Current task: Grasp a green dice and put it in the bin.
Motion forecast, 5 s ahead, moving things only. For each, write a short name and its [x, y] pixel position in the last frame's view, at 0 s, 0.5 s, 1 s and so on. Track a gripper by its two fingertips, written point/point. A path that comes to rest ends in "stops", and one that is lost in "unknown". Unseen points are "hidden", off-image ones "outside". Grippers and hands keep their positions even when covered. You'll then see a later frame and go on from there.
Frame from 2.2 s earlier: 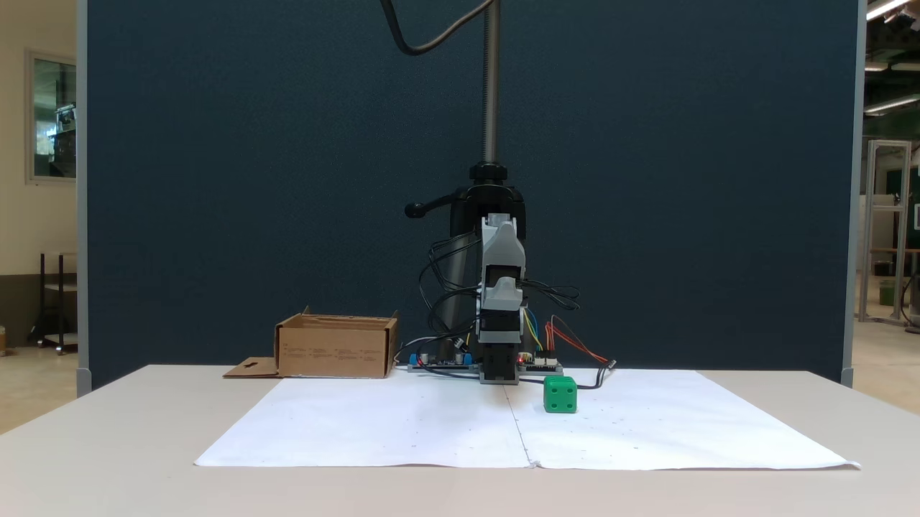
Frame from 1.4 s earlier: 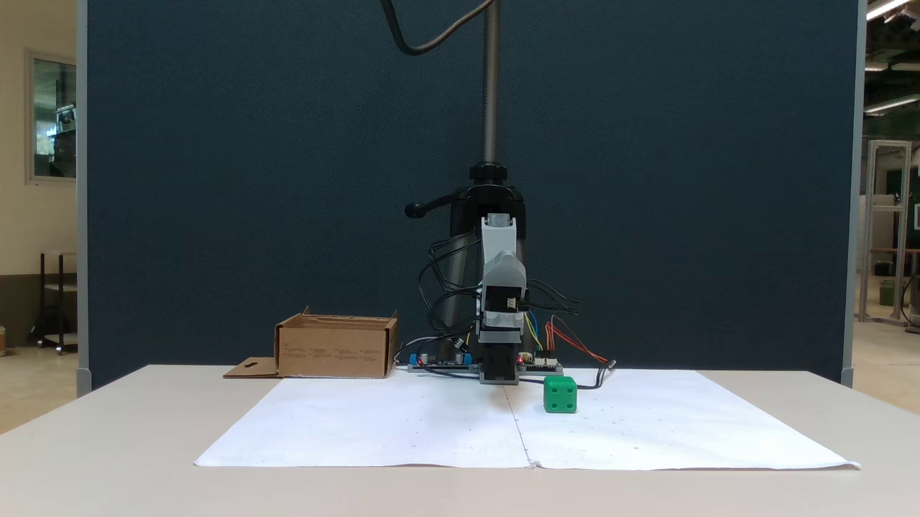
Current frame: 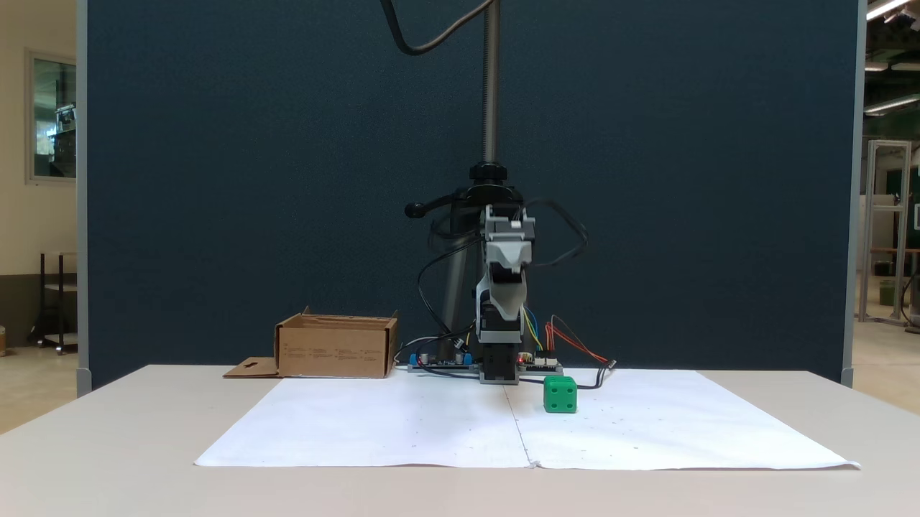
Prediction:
grey robot gripper: [512, 267]/[509, 317] [501, 291]/[505, 310] [514, 298]/[515, 308] [534, 307]/[532, 315] [555, 317]/[551, 325] [561, 327]/[556, 335] [553, 344]/[549, 349] [552, 350]/[548, 353] [554, 361]/[549, 362] [557, 378]/[552, 377] [556, 391]/[551, 389]

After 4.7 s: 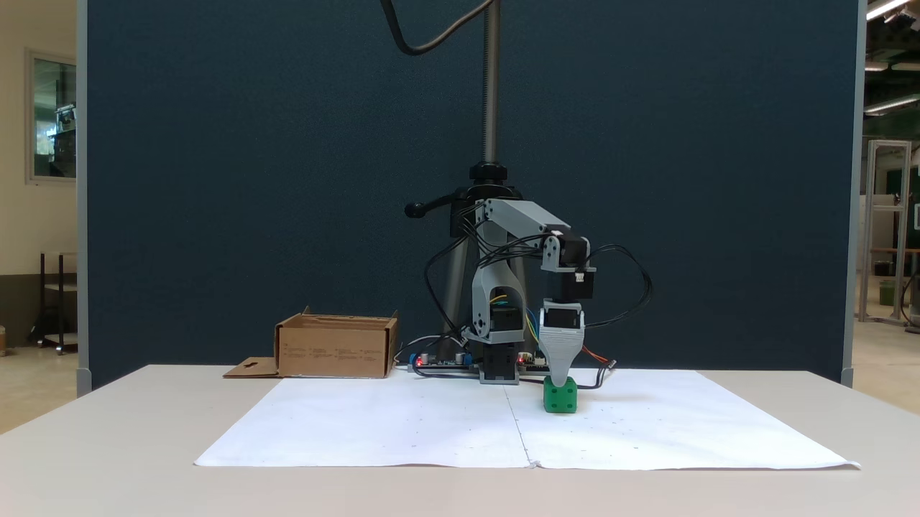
green dice: [561, 395] [561, 395] [561, 395] [561, 395] [561, 395] [561, 395] [557, 395] [529, 333] [470, 286] [392, 283] [344, 274]
grey robot gripper: [559, 385]/[553, 383] [555, 396]/[550, 392] [553, 403]/[548, 398] [553, 406]/[549, 401] [551, 414]/[549, 406] [559, 415]/[555, 406] [557, 414]/[553, 406] [524, 348]/[527, 346] [454, 298]/[475, 299] [368, 293]/[405, 294] [323, 281]/[358, 287]

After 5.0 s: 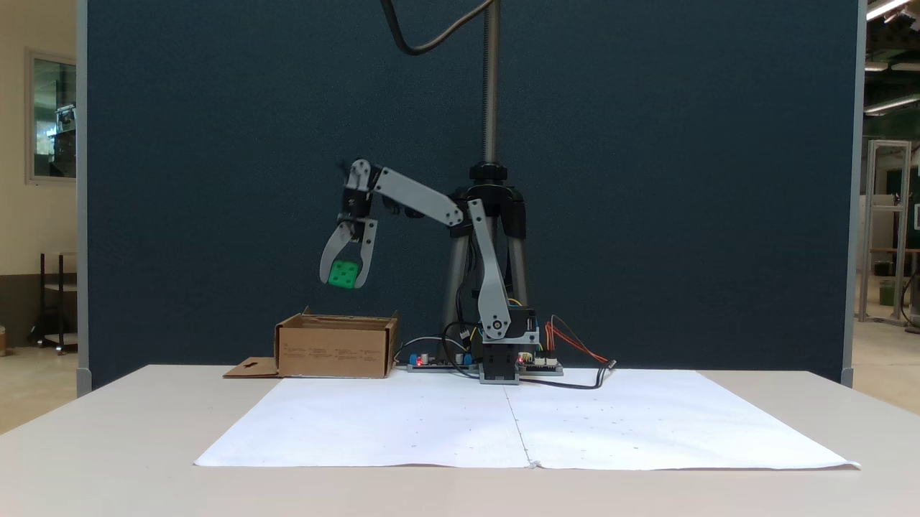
grey robot gripper: [323, 281]/[358, 287] [353, 257]/[384, 275] [382, 232]/[410, 262] [411, 207]/[436, 250] [492, 248]/[493, 289] [494, 187]/[493, 257] [501, 257]/[499, 329] [505, 307]/[504, 371] [506, 283]/[505, 346] [509, 234]/[509, 286] [507, 230]/[507, 284]

